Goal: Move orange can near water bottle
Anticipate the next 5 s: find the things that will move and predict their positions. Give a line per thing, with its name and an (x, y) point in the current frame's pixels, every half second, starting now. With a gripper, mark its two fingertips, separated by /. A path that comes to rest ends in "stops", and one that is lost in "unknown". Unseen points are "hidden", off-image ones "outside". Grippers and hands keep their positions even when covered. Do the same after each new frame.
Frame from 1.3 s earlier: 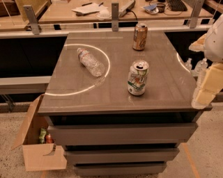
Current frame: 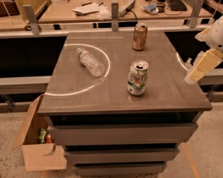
robot gripper: (188, 82)/(196, 37) (182, 72)/(199, 36) (172, 64)/(194, 36) (163, 58)/(188, 37) (161, 57)/(186, 37) (151, 56)/(176, 38) (144, 55)/(168, 37) (136, 51)/(159, 33) (131, 48)/(151, 31) (128, 45)/(144, 30) (129, 42)/(140, 31)

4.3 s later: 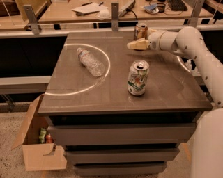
orange can: (140, 37) (138, 37) (136, 37) (129, 43) (121, 49) (116, 51) (114, 53) (114, 55) (114, 57) stops
robot gripper: (128, 46)/(146, 30) (129, 43)/(141, 31) (129, 40)/(137, 31) (124, 46)/(130, 36) (117, 53)/(122, 42) (112, 56)/(117, 44) (110, 58)/(115, 45) (110, 61)/(115, 47) (109, 63)/(114, 49) (113, 65)/(118, 47) (122, 72)/(127, 42)

